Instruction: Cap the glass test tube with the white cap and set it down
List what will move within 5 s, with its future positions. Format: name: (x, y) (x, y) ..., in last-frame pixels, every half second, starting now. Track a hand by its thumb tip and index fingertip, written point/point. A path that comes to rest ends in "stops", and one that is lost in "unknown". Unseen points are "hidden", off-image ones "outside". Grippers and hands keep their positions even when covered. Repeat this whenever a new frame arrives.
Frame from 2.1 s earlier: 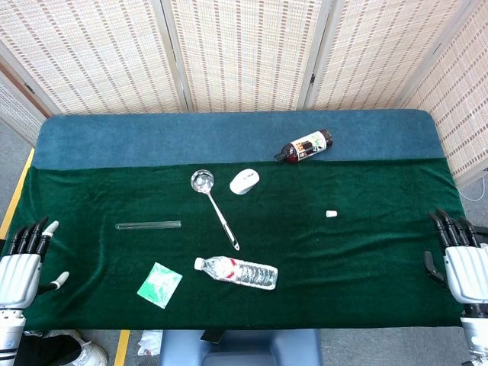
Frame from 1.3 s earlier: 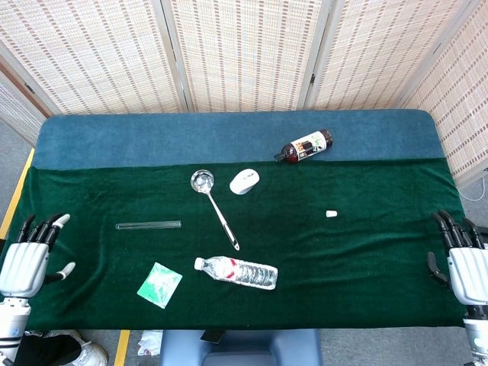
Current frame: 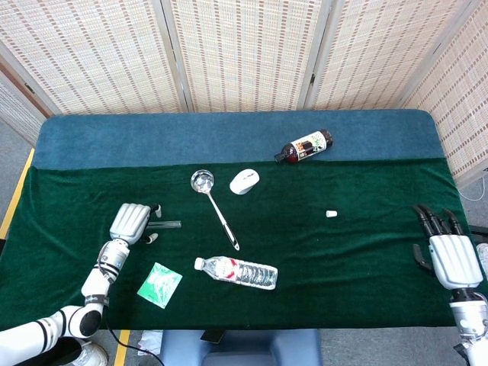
left robot hand: (156, 235)/(159, 214) (155, 234)/(155, 219) (153, 229)/(153, 219) (153, 229)/(153, 219) (153, 228)/(153, 220) (154, 228)/(154, 219) (157, 227)/(157, 218) (161, 232)/(163, 223) (160, 235)/(161, 226) (157, 237)/(158, 228) (156, 238)/(157, 229)
right robot hand: (416, 245)/(414, 206) (397, 239)/(392, 202) (397, 239)/(391, 202) (398, 239)/(392, 203) (399, 239)/(393, 205) (400, 239)/(393, 206) (402, 236)/(393, 203) (399, 225)/(390, 195) (364, 227)/(353, 207) (343, 223)/(332, 210) (337, 220)/(329, 212)

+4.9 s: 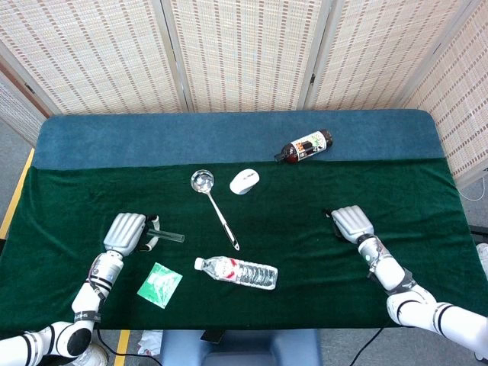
glass test tube: (149, 232) (150, 232) (149, 232) (149, 232) (148, 233) (149, 233) (149, 234) (149, 234) (149, 234) (149, 233) (160, 232)
small white cap: (331, 214) (341, 213) (341, 213) (341, 213) (341, 213) (341, 213) (341, 213) (341, 213) (341, 213) (337, 212) (316, 213)
left robot hand: (156, 238)/(157, 229) (157, 239)/(158, 230) (157, 238)/(158, 229) (157, 238)/(158, 229) (156, 239)/(156, 230) (156, 239)/(157, 230) (157, 239)/(158, 230) (156, 239)/(157, 230) (156, 239)/(157, 230) (157, 238)/(158, 230) (170, 237)/(170, 228)
right robot hand: (333, 220)/(326, 213) (352, 218)/(342, 208) (350, 218)/(340, 206) (359, 230)/(359, 185) (357, 225)/(358, 200) (342, 218)/(344, 201) (340, 217)/(342, 204) (340, 217)/(341, 206) (340, 216)/(341, 206) (336, 215)/(338, 205) (318, 217)/(318, 206)

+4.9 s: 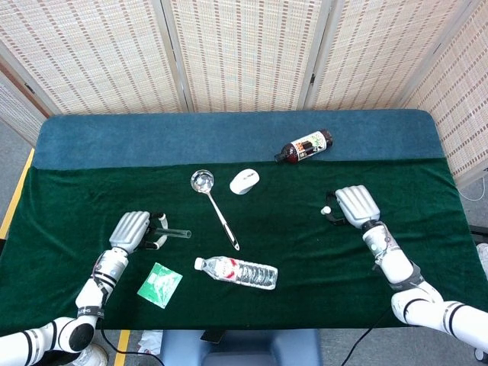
glass test tube: (156, 231) (176, 235) (190, 243) (194, 242) (194, 244) (194, 246) (194, 247) (193, 247) (194, 246) (191, 243) (180, 238)
small white cap: (326, 210) (276, 222) (248, 234) (238, 238) (232, 237) (228, 236) (227, 235) (226, 236) (226, 236) (223, 237) (209, 233)
left robot hand: (165, 236)/(165, 227) (189, 240)/(189, 231) (204, 247)/(205, 237) (209, 246)/(210, 236) (210, 246)/(211, 237) (210, 247)/(211, 237) (210, 247)/(211, 237) (210, 248)/(210, 238) (210, 247)/(210, 238) (208, 246)/(208, 236) (203, 244)/(202, 234)
right robot hand: (327, 214)/(328, 204) (280, 226)/(280, 213) (252, 239)/(250, 226) (241, 242)/(239, 230) (236, 242)/(233, 229) (233, 241)/(229, 227) (232, 240)/(228, 227) (231, 241)/(227, 227) (230, 241)/(226, 227) (228, 242)/(224, 227) (236, 234)/(221, 211)

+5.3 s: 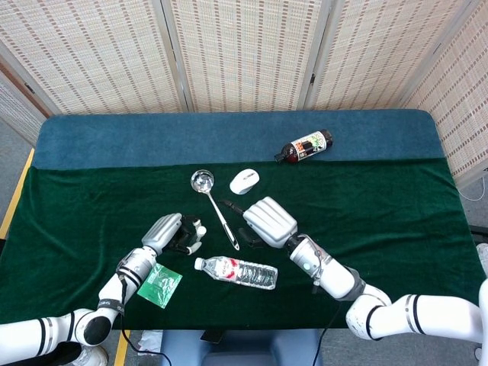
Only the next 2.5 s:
glass test tube: (174, 234) (159, 224) (161, 226) (165, 225) stops
small white cap: (201, 231) (191, 228) (191, 234) (195, 233) stops
left robot hand: (200, 243)/(199, 232) (177, 231)/(178, 221) (168, 233)/(171, 223) (166, 234)/(173, 216) (137, 236)/(143, 212) (90, 238)/(91, 212)
right robot hand: (240, 230)/(220, 201) (271, 213)/(252, 181) (290, 209)/(274, 176) (302, 206)/(288, 174) (339, 214)/(329, 182) (393, 229)/(387, 197)

